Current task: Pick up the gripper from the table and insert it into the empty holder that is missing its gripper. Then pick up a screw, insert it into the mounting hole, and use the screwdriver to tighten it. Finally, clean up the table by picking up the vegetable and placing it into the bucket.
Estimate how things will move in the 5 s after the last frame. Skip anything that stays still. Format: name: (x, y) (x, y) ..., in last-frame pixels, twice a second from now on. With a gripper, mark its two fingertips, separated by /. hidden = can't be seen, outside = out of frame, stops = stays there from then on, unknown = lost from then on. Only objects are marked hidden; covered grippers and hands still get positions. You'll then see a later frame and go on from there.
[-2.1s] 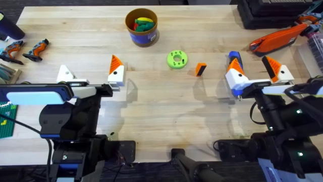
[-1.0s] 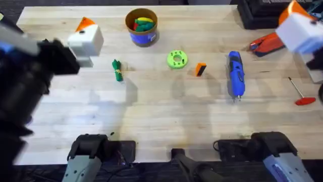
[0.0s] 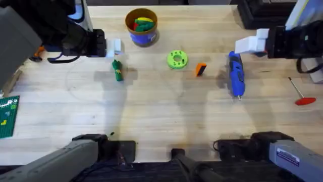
left gripper: (81, 54)/(122, 53) (83, 68)/(123, 62) (95, 70)/(126, 65) (104, 71)/(121, 70) (104, 69)/(114, 68) (84, 60)/(104, 57) (73, 51)/(102, 46) (69, 42)/(106, 37) (65, 34)/(110, 27) (58, 27)/(109, 20) (57, 39)/(108, 30)

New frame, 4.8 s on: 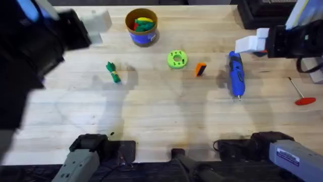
left gripper: (51, 23)/(106, 17) (64, 64)/(112, 49) (74, 59)/(123, 53) (94, 57)/(142, 69) (93, 53)/(143, 68) (115, 63)/(156, 89) (130, 70)/(164, 103) stops

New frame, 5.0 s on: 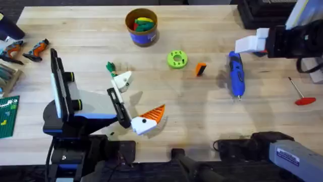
right gripper: (239, 51)/(264, 52) (239, 51)/(264, 52) (236, 45)/(261, 47) (228, 36)/(253, 40) (213, 37)/(239, 39) (201, 53)/(228, 53) (196, 61)/(223, 60) (191, 69)/(218, 67) (189, 71)/(213, 69) (191, 71)/(209, 69) (200, 69)/(206, 69)

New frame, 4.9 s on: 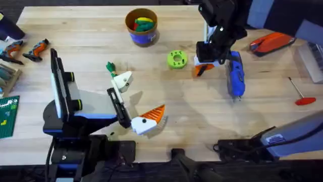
orange and black gripper finger part: (201, 69) (202, 69) (196, 63) (189, 56) (183, 50) (178, 59) (165, 62) (159, 69) (158, 81) (155, 84) (151, 84)
right gripper: (200, 69)/(206, 69) (201, 68)/(207, 68) (194, 62)/(199, 63) (187, 55)/(190, 58) (180, 49)/(181, 53) (175, 58)/(177, 62) (165, 61)/(167, 65) (163, 68)/(165, 72) (164, 78)/(166, 82) (161, 80)/(163, 85) (157, 79)/(160, 85)

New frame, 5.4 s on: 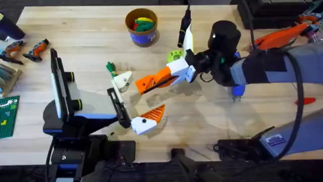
orange and black gripper finger part: (148, 84) (143, 84) (141, 82) (139, 81) (136, 81) (134, 80) (132, 80) (133, 80) stops
left gripper: (131, 72)/(165, 104) (131, 72)/(165, 104) (131, 72)/(165, 104) (131, 71)/(164, 103) (130, 70)/(164, 102) (129, 70)/(163, 101) (129, 70)/(163, 101) (137, 73)/(164, 102) (150, 78)/(165, 104) stops
right gripper: (153, 79)/(156, 85) (148, 80)/(152, 86) (146, 77)/(150, 84) (144, 76)/(148, 84) (141, 76)/(145, 84) (138, 76)/(141, 83) (134, 75)/(138, 82) (131, 73)/(138, 83) (134, 67)/(145, 80) (163, 51)/(179, 61) (187, 42)/(210, 39)

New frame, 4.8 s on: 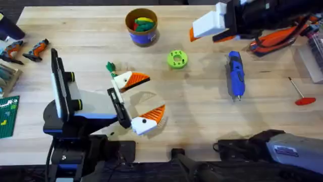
right gripper: (191, 38)/(213, 40) (182, 47)/(206, 38) (184, 52)/(206, 42) (176, 58)/(196, 48) (178, 63)/(196, 54) (177, 63)/(193, 55) (179, 64)/(193, 56) (180, 63)/(191, 57) (181, 63)/(189, 58) (183, 62)/(186, 60) (184, 61)/(188, 59)

